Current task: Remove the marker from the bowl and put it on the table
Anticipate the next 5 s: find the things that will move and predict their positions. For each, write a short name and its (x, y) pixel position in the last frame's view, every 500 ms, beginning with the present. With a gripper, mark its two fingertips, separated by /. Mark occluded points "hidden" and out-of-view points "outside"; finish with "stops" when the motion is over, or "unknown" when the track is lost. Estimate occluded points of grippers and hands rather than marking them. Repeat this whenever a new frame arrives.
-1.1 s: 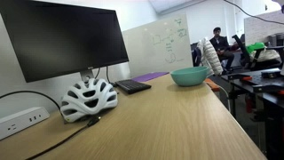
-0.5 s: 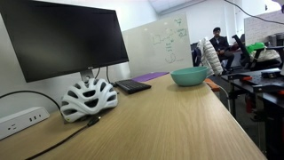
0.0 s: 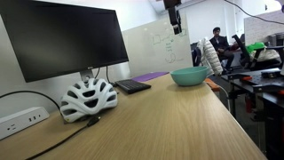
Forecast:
blue and white marker: hidden hidden hidden hidden hidden hidden (188, 64) (184, 58) (183, 75) (173, 104) (168, 108)
gripper: (179, 33)/(177, 34) (186, 59)/(185, 62) (187, 61)/(186, 64) (186, 69)/(185, 73) (188, 77)/(187, 81) (188, 82)/(188, 83) (188, 65)/(188, 66) (181, 56)/(181, 57) (181, 80)/(181, 82) (171, 107)/(171, 111) (165, 107)/(165, 115)

